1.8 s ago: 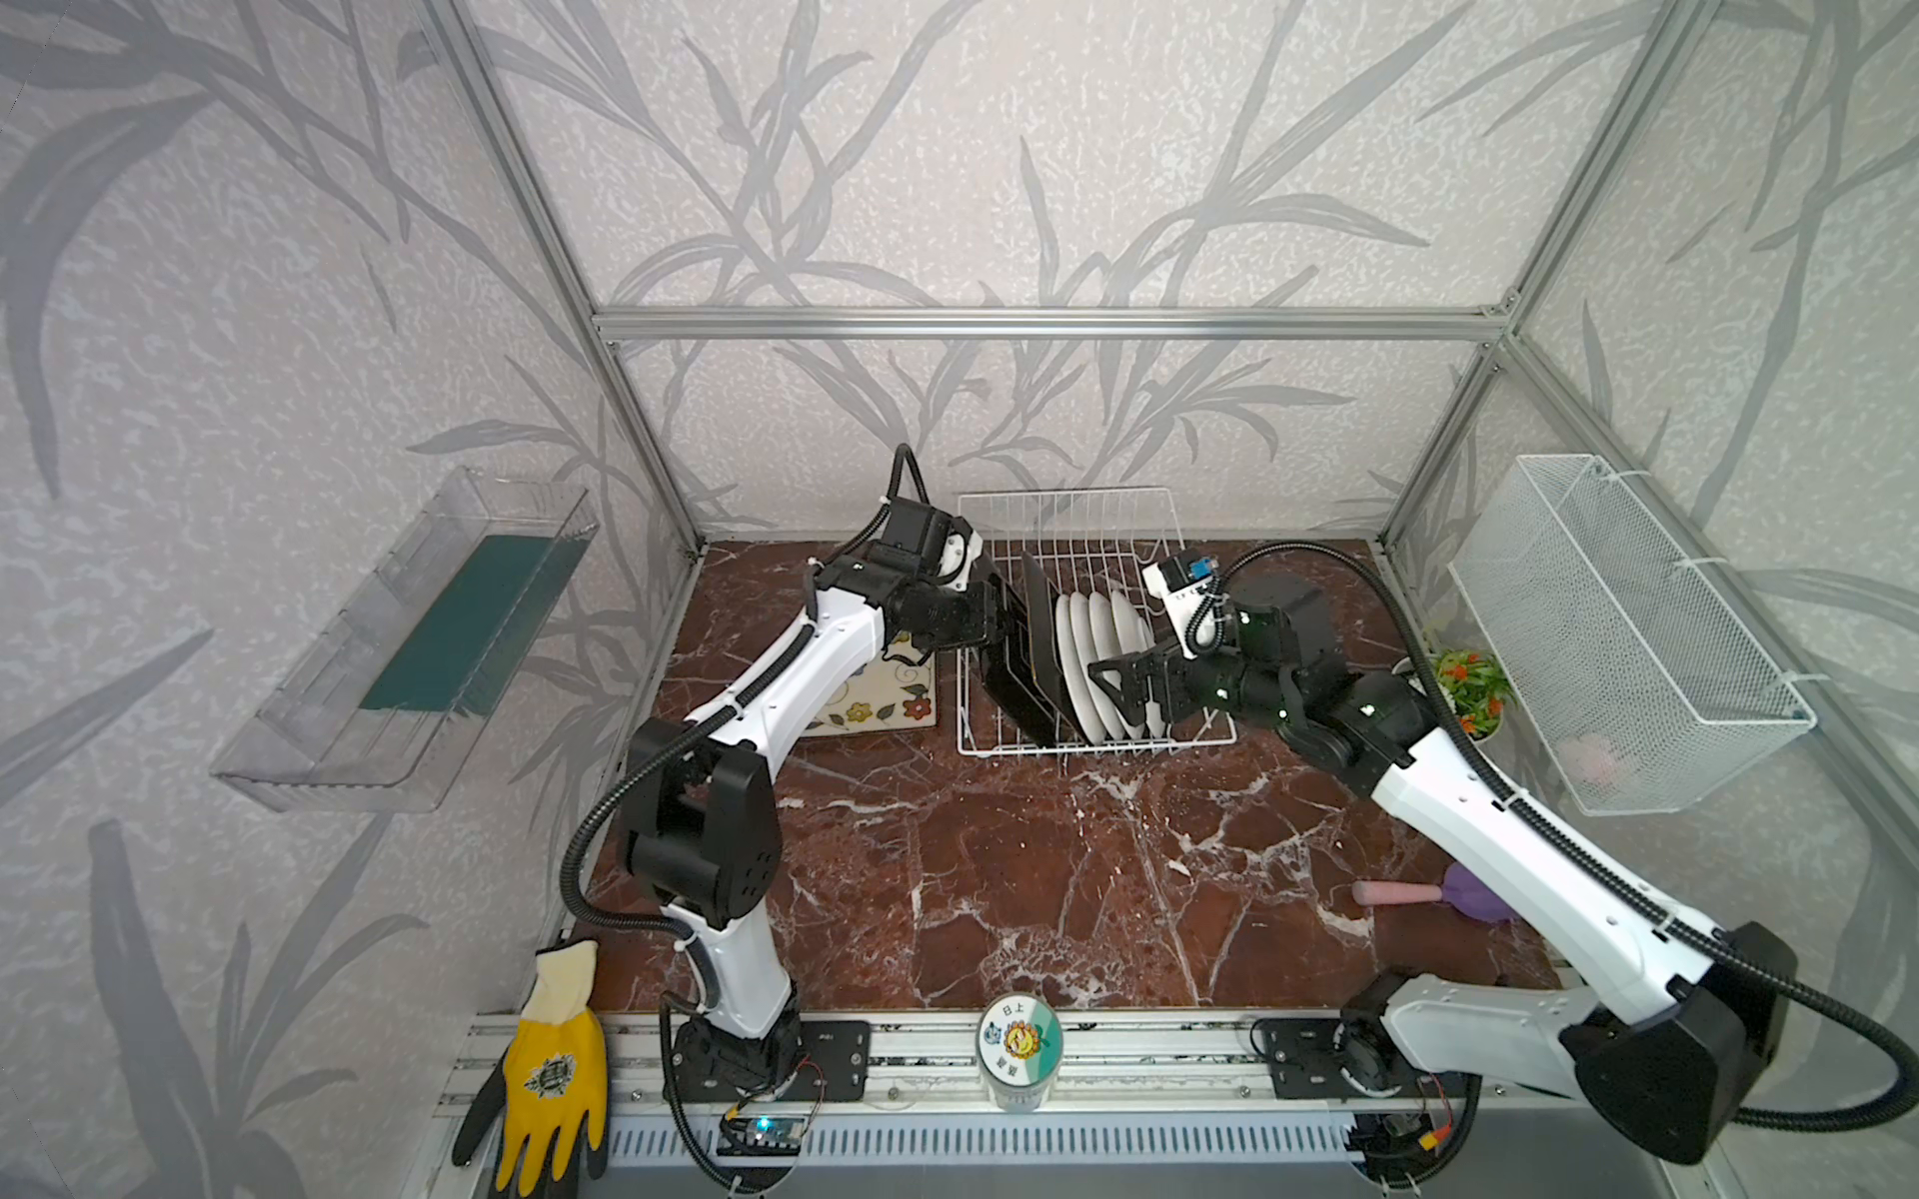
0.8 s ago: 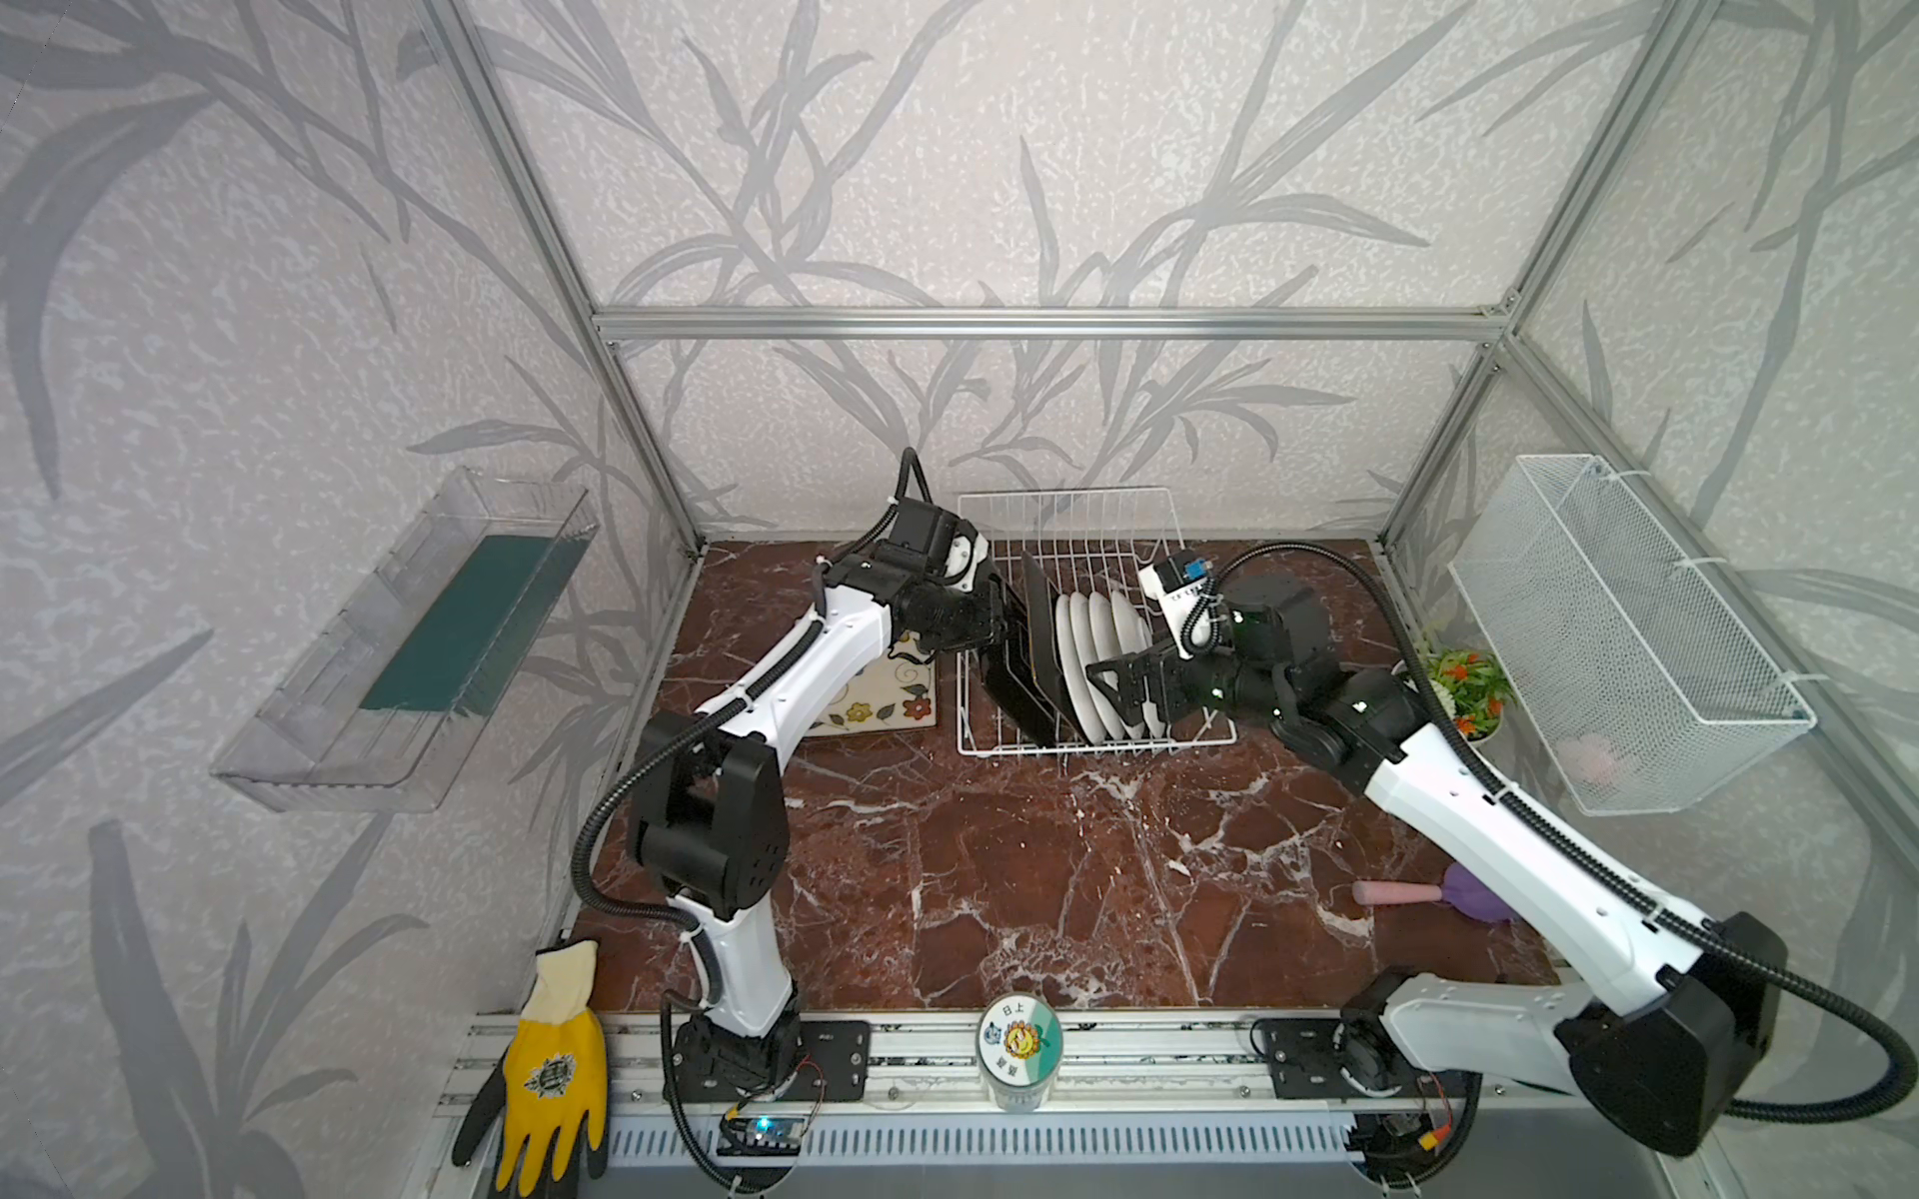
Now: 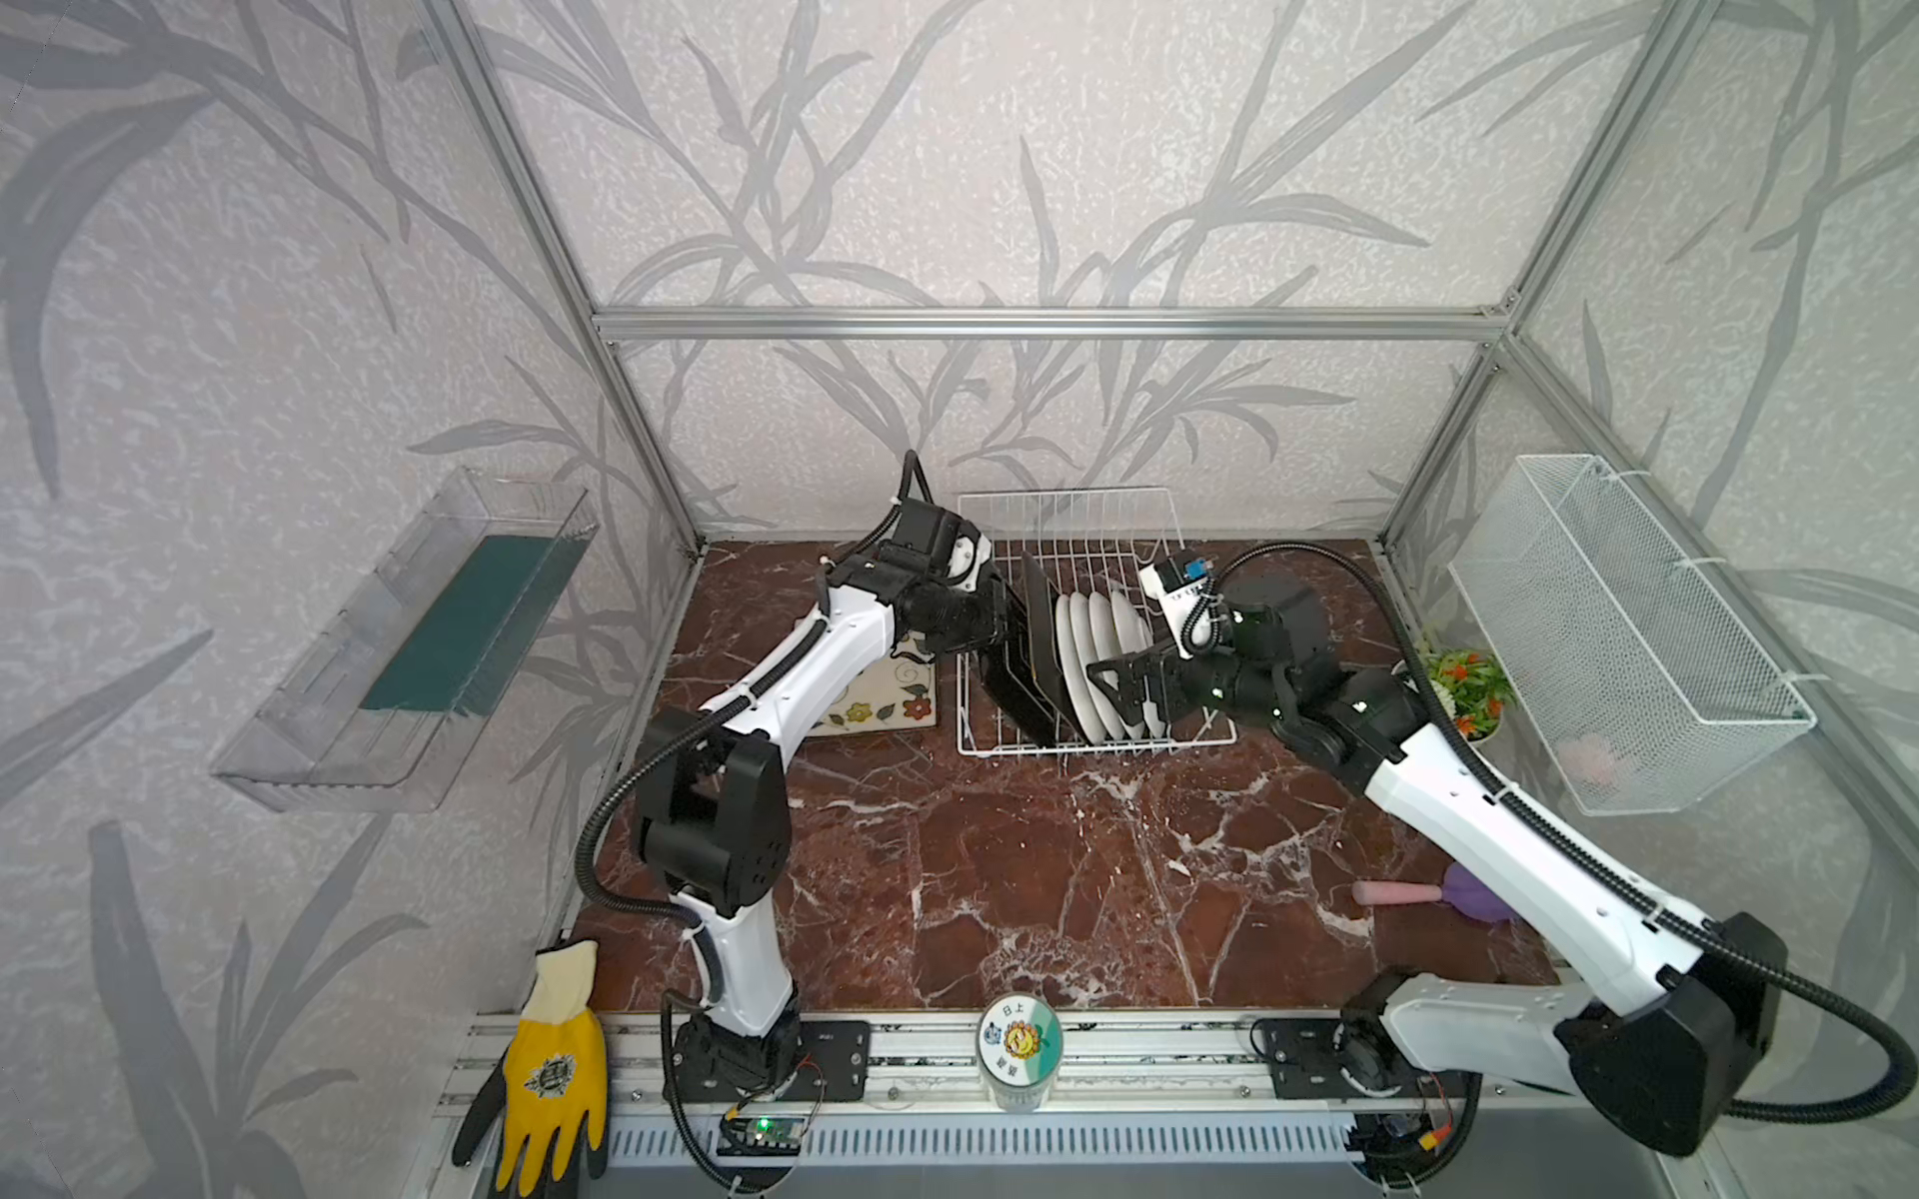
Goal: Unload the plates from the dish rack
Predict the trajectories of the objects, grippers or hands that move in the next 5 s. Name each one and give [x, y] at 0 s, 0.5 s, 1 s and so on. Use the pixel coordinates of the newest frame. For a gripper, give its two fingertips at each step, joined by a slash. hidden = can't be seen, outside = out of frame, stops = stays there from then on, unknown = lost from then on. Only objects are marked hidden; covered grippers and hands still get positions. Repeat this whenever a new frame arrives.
square floral plate: [1016, 659] [1015, 661] [1014, 662] [1013, 662] [1013, 662] [1011, 659] [1008, 657] [1005, 652] [992, 634] [973, 610] [961, 574]
robot's left gripper: [1005, 634]/[1019, 631] [1008, 634]/[1017, 631] [1006, 635]/[1014, 632] [1005, 634]/[1012, 631] [1005, 633]/[1012, 629] [1001, 628]/[1009, 624] [999, 622]/[1007, 618] [997, 613]/[1004, 610] [987, 596]/[995, 593] [970, 586]/[978, 584] [963, 562]/[972, 562]

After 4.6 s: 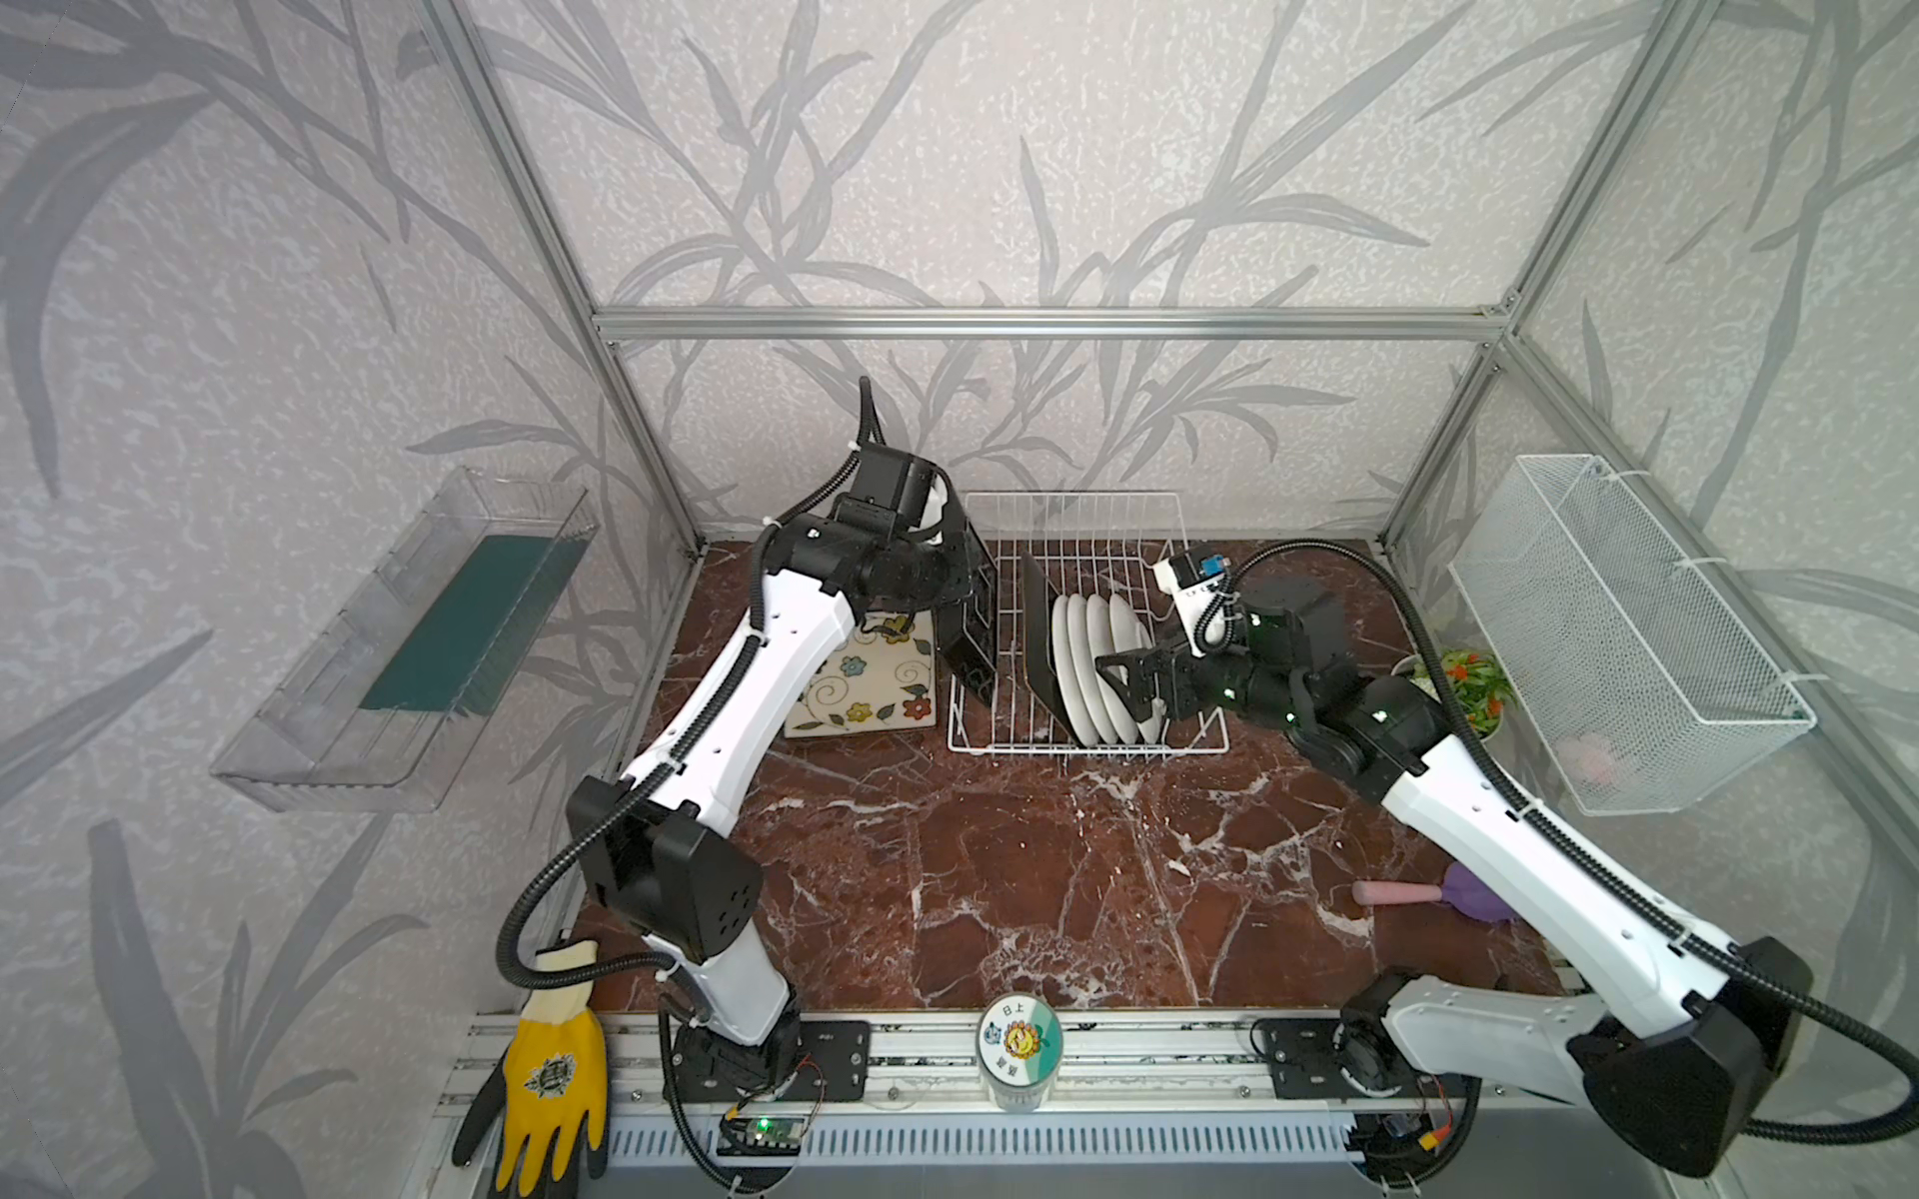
square floral plate: [969, 605] [959, 567] [982, 564] [1004, 561] [1026, 558] [1043, 575] [1061, 593] stops
robot's left gripper: [967, 581]/[975, 579] [965, 567]/[973, 568] [957, 576]/[965, 579] [977, 598]/[984, 605] [1013, 591]/[1019, 600] [1037, 613]/[1040, 623] [1055, 626]/[1056, 636] stops
robot's right gripper: [1096, 665]/[1161, 635] [1093, 657]/[1159, 629] [1098, 643]/[1165, 628] [1108, 610]/[1171, 617] [1144, 563]/[1189, 597] [1145, 548]/[1181, 589] [1127, 565]/[1157, 602] [1115, 580]/[1140, 611] [1116, 582]/[1135, 608] stops

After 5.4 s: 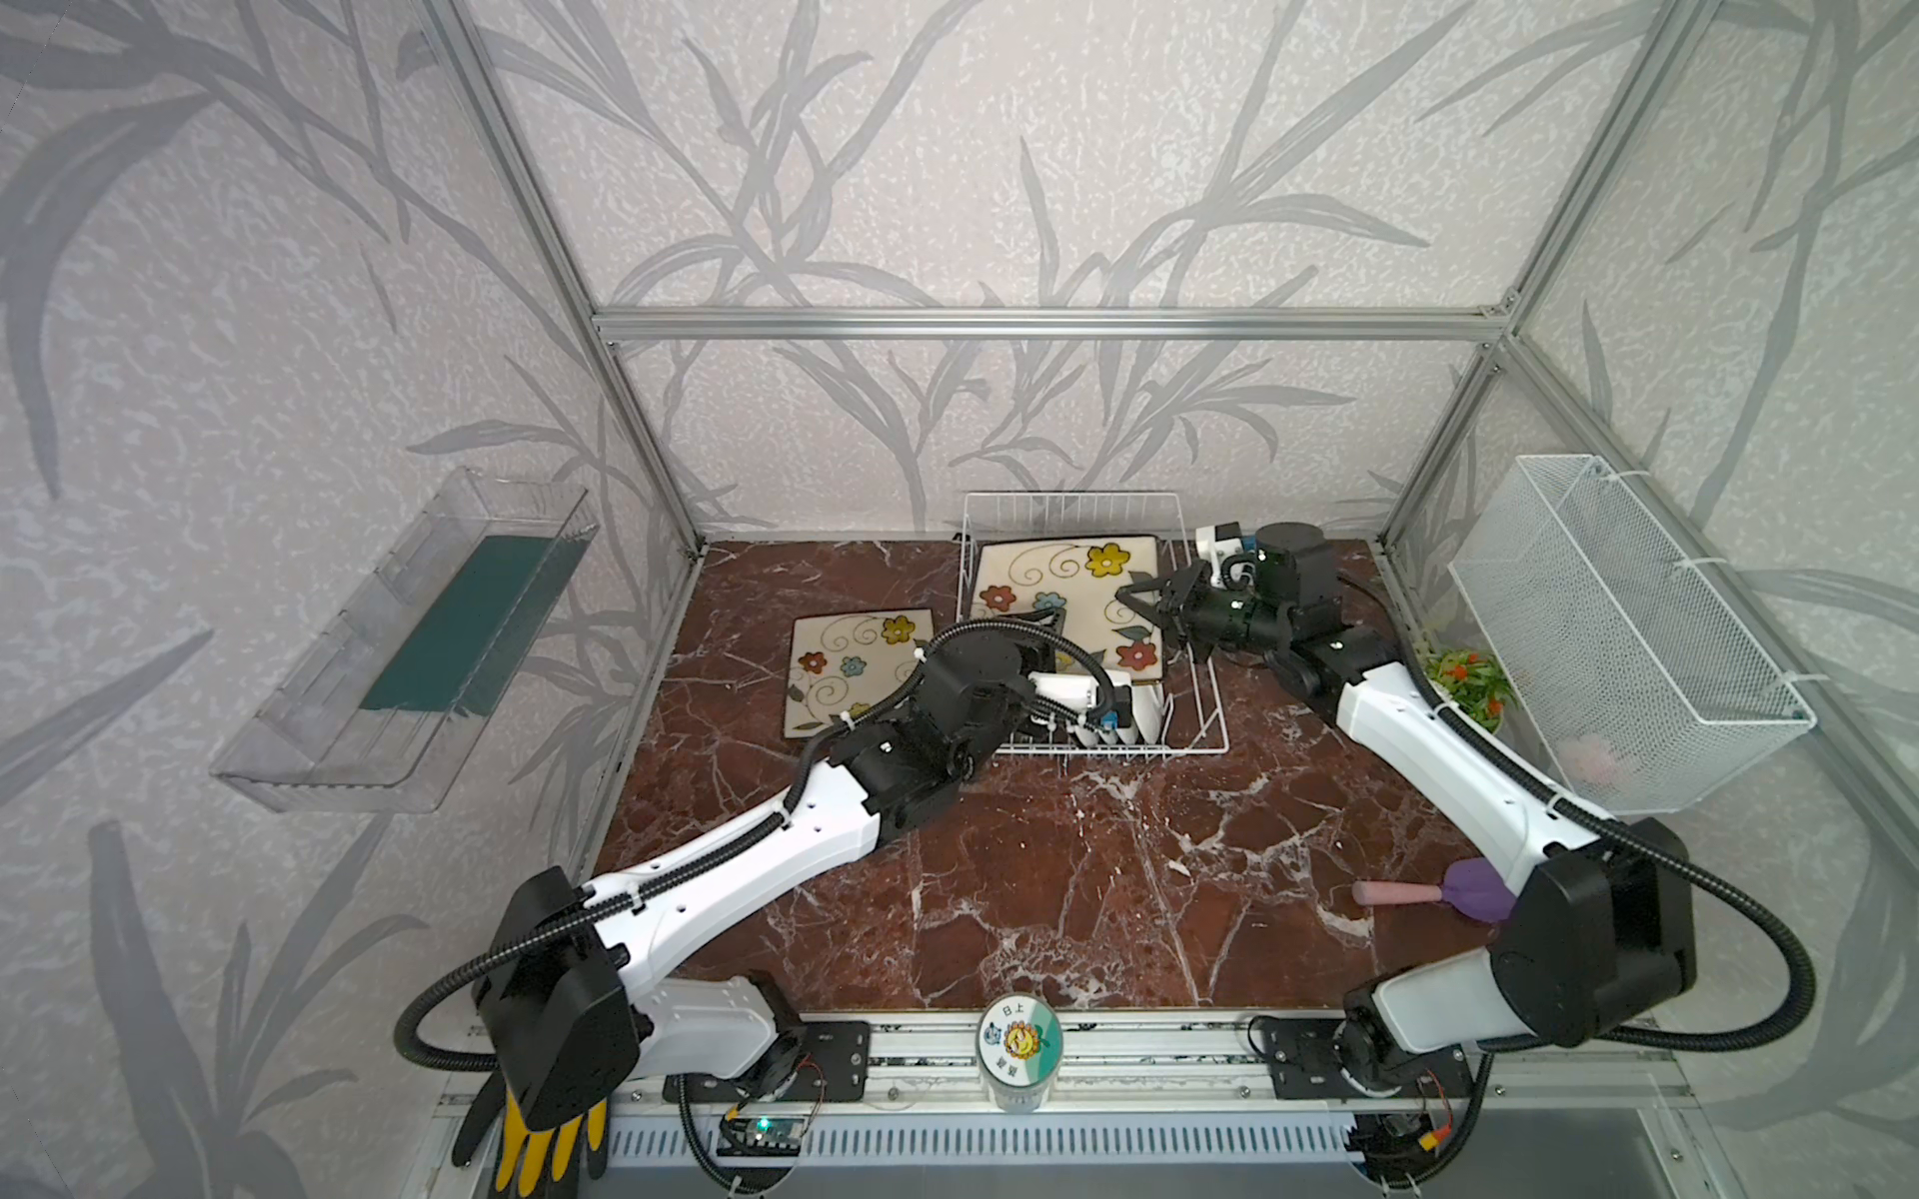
square floral plate: [1064, 605] [1068, 602] [1086, 584] [1102, 571] [1106, 576] [1106, 579] [1105, 581] [1095, 578] [1082, 574] [1072, 573] [1066, 571]
robot's left gripper: [1059, 612]/[1062, 662] [1050, 584]/[1061, 661] [1040, 579]/[1055, 656] [988, 545]/[1036, 624] [905, 501]/[987, 552] [934, 547]/[998, 570] [970, 574]/[1022, 589] [986, 590]/[1032, 597] [999, 583]/[1037, 587] [1014, 590]/[1040, 590] [1019, 591]/[1036, 591]
robot's right gripper: [1118, 591]/[1122, 599] [1122, 588]/[1125, 595] [1140, 568]/[1142, 577] [1166, 558]/[1168, 567] [1165, 561]/[1168, 569] [1166, 564]/[1169, 571] [1164, 564]/[1167, 570] [1153, 562]/[1155, 567] [1138, 555]/[1141, 560] [1127, 551]/[1129, 556] [1121, 548]/[1122, 552]

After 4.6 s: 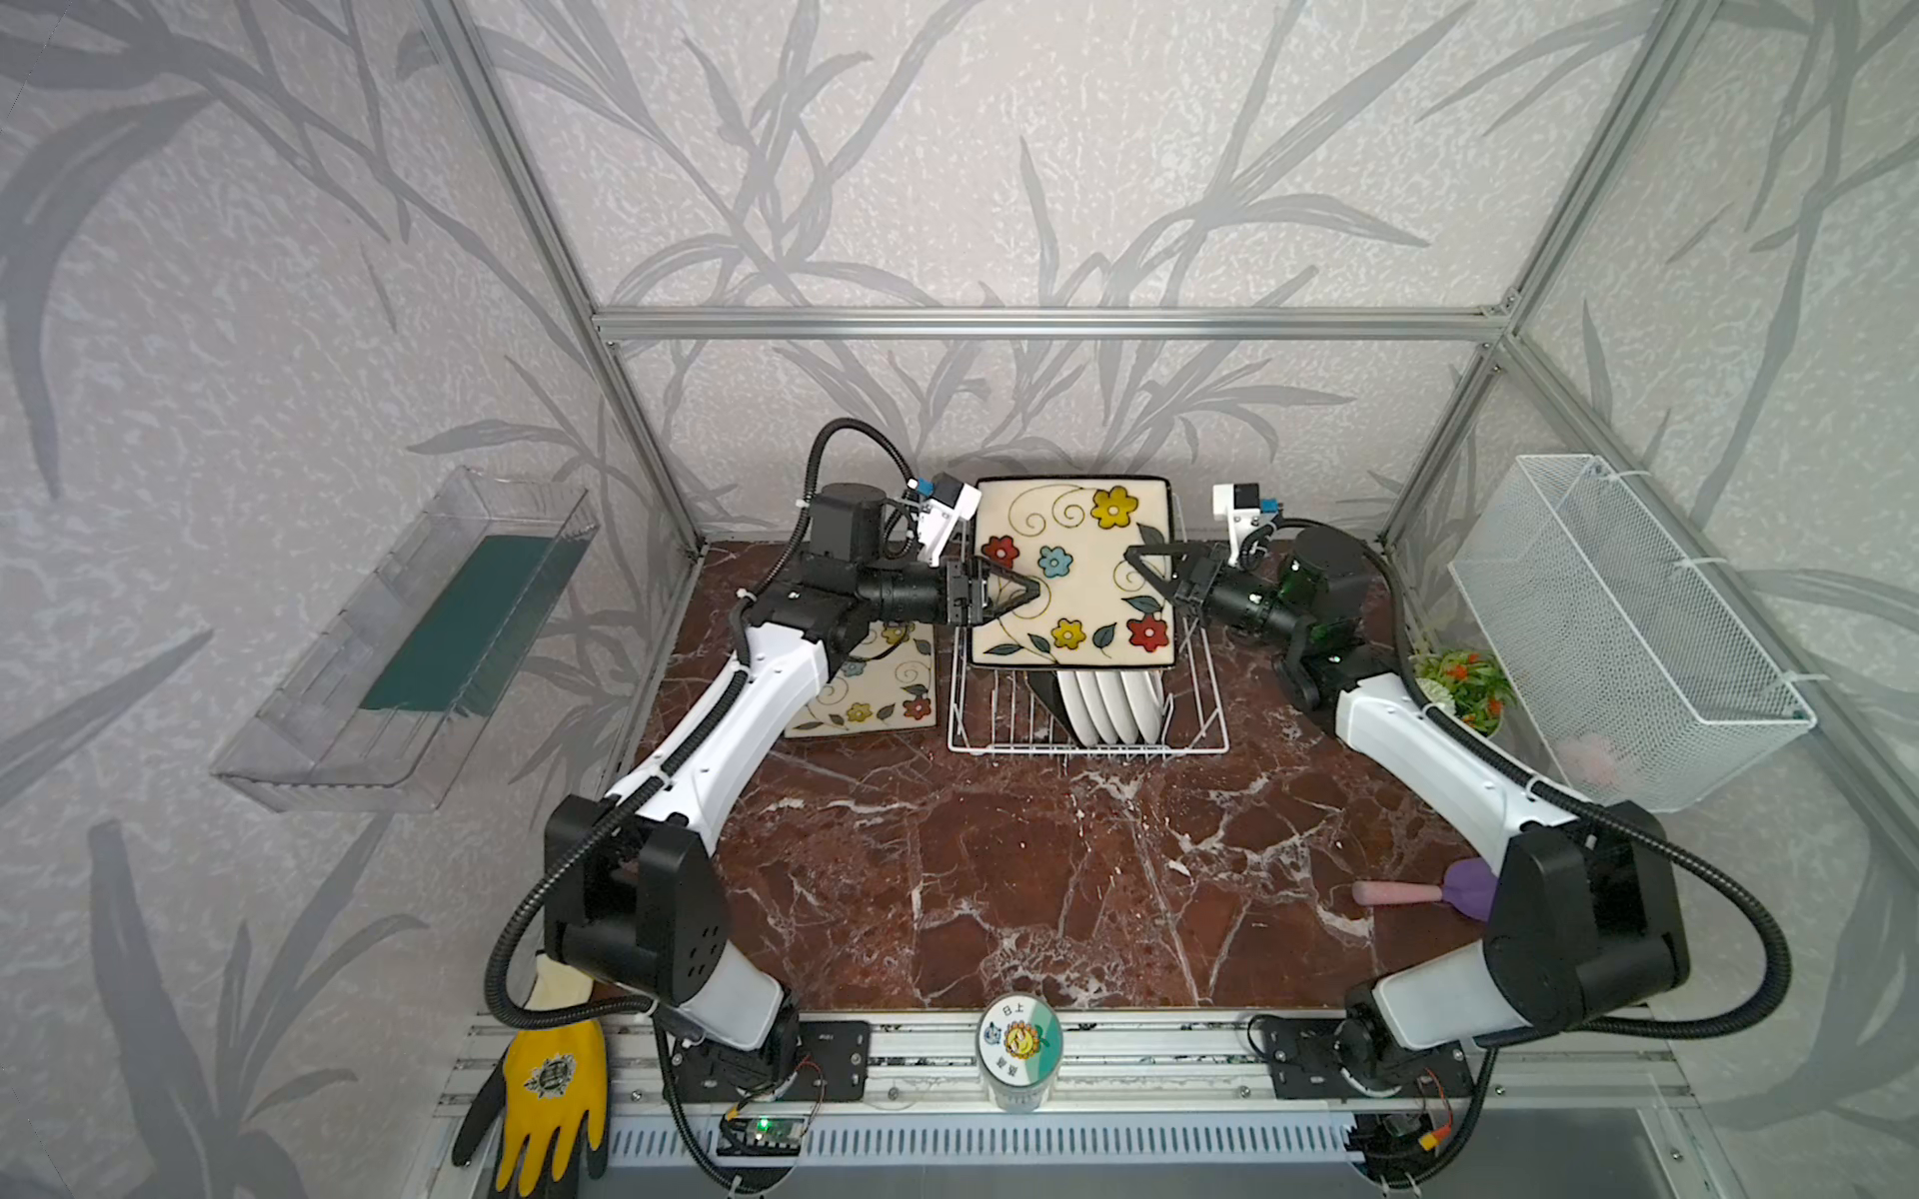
square floral plate: [1070, 573] [1065, 570] [1064, 572] [1067, 565] [1070, 561] [1068, 561] [1061, 552] [1054, 542] [967, 532] [872, 536] [834, 586]
robot's left gripper: [1015, 591]/[1039, 590] [1020, 592]/[1035, 592] [1021, 598]/[1029, 597] [1024, 588]/[1030, 586] [1029, 579]/[1033, 576] [1028, 578]/[1032, 575] [1027, 576]/[1031, 573] [1015, 558]/[1020, 555] [936, 540]/[941, 537] [843, 557]/[851, 554] [788, 605]/[797, 602]
robot's right gripper: [1126, 551]/[1127, 556] [1120, 548]/[1121, 552] [1118, 551]/[1118, 555] [1119, 550]/[1120, 554] [1120, 548]/[1122, 556] [1117, 544]/[1121, 559] [1112, 539]/[1123, 571] [1127, 553]/[1153, 574] [1125, 609]/[1166, 600] [1084, 660]/[1135, 626] [1059, 679]/[1116, 631]

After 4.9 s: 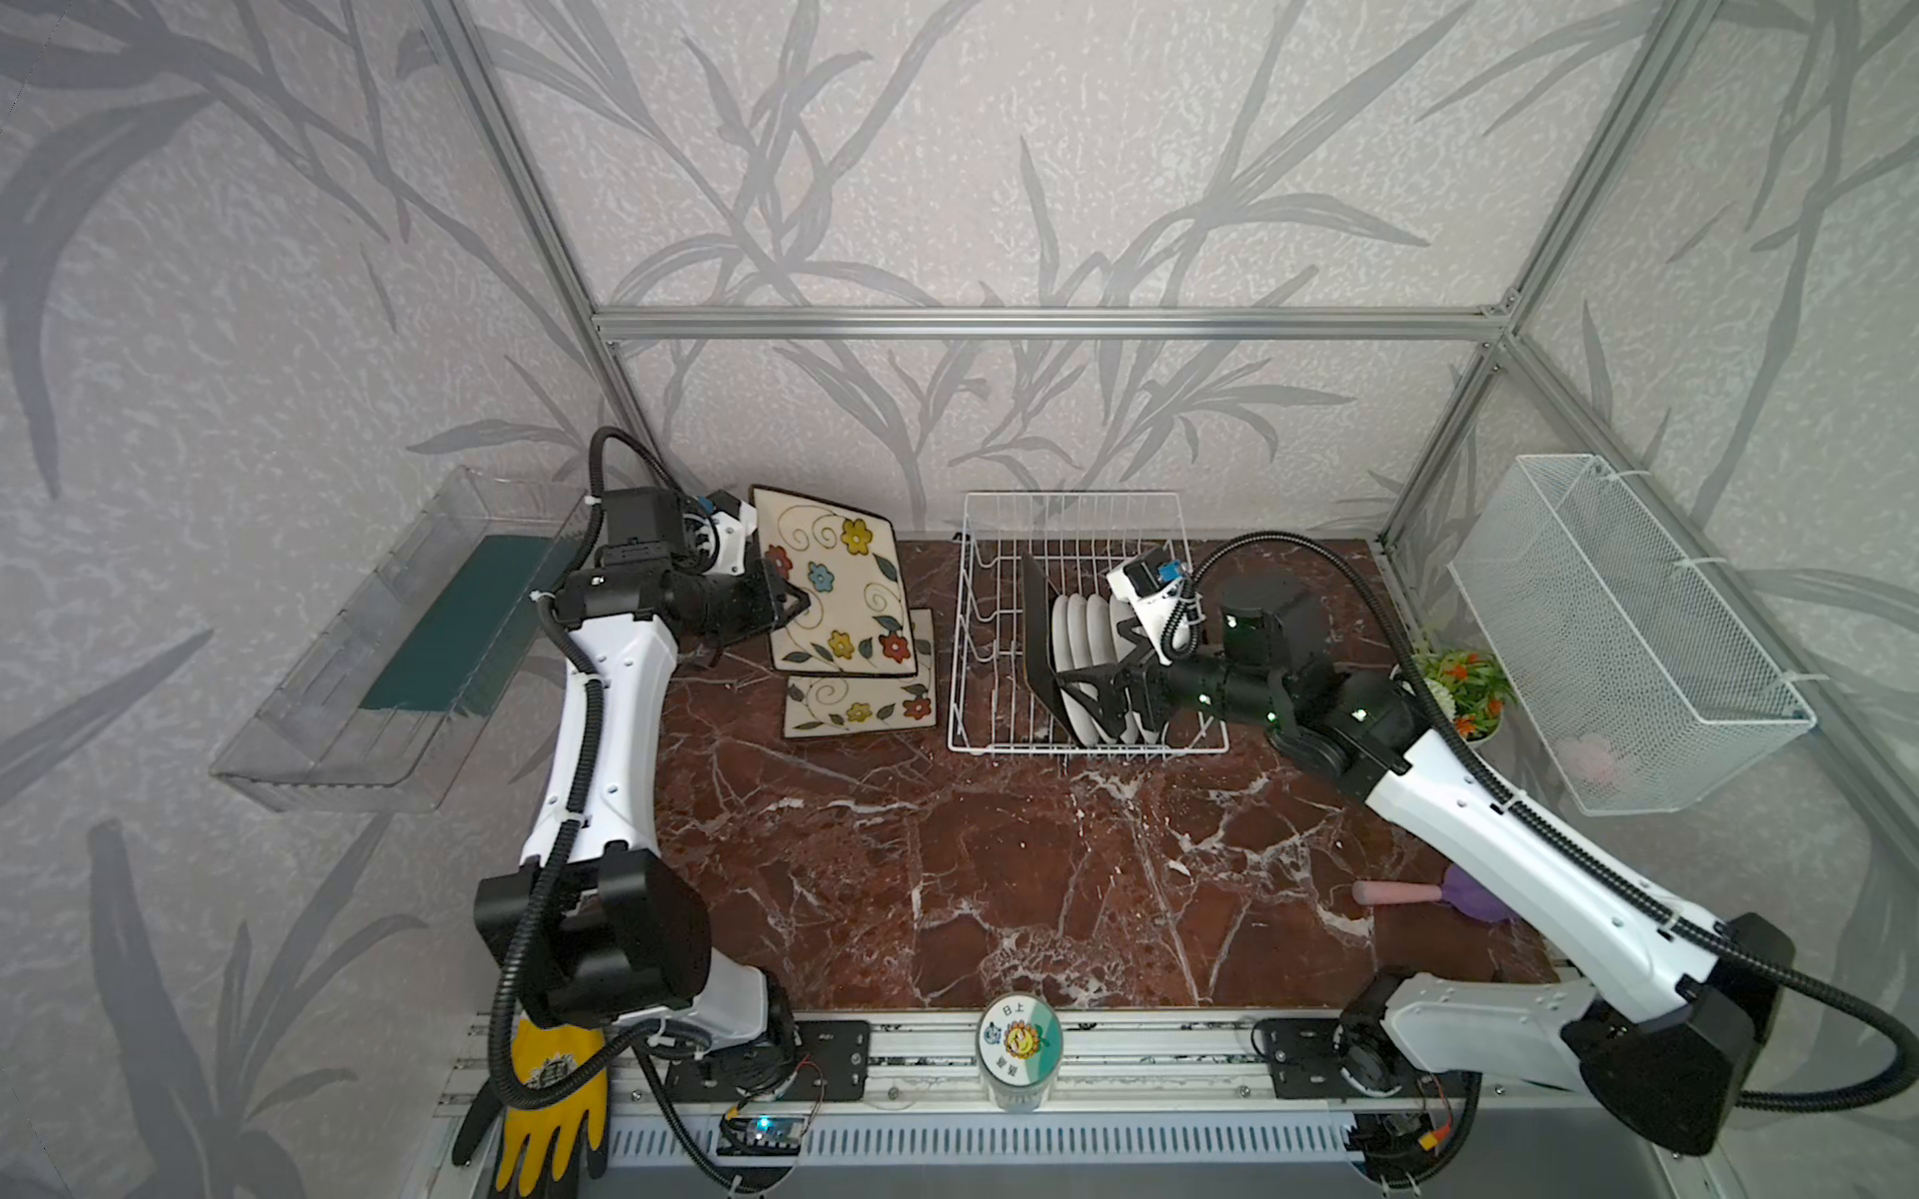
square floral plate: [834, 582] [838, 603] [842, 625] [848, 636] [854, 644] [856, 649] [855, 655] [855, 665] stops
robot's left gripper: [800, 602]/[807, 598] [789, 623]/[797, 621] [803, 640]/[810, 637] [817, 643]/[823, 640] [822, 652]/[827, 649] [822, 657]/[827, 652] [817, 670]/[829, 659] [809, 680]/[826, 667] [791, 686]/[815, 670] [780, 681]/[812, 660] [785, 629]/[828, 608]

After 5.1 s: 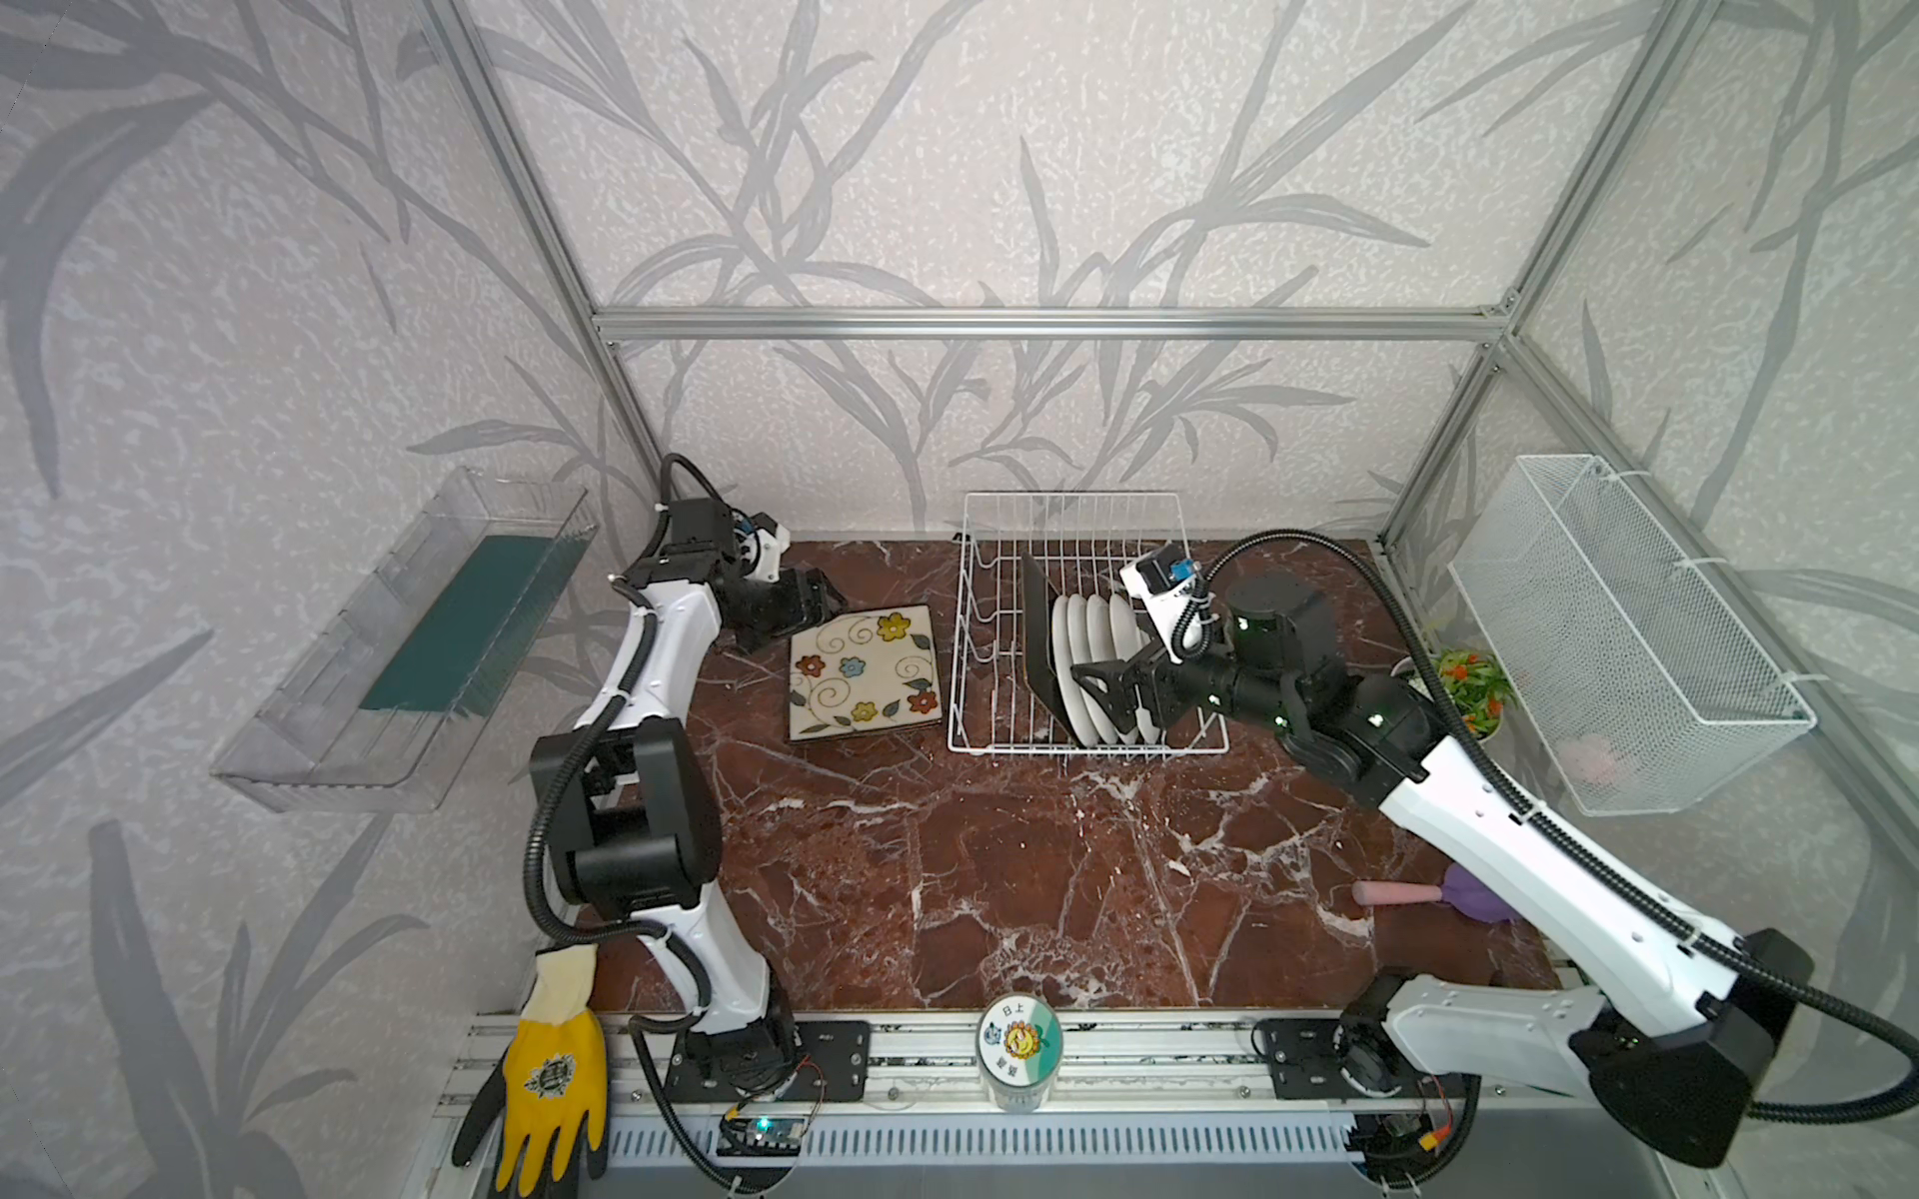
robot's left gripper: [799, 624]/[845, 606] [844, 569]/[898, 560] [917, 576]/[973, 576] [977, 616]/[1022, 616] [1008, 630]/[1041, 627] [1026, 628]/[1048, 625] [1033, 629]/[1048, 626] stops
robot's right gripper: [1073, 672]/[1134, 624] [1081, 673]/[1145, 629] [1101, 659]/[1173, 623] [1116, 654]/[1189, 626] [1128, 655]/[1201, 632] stops

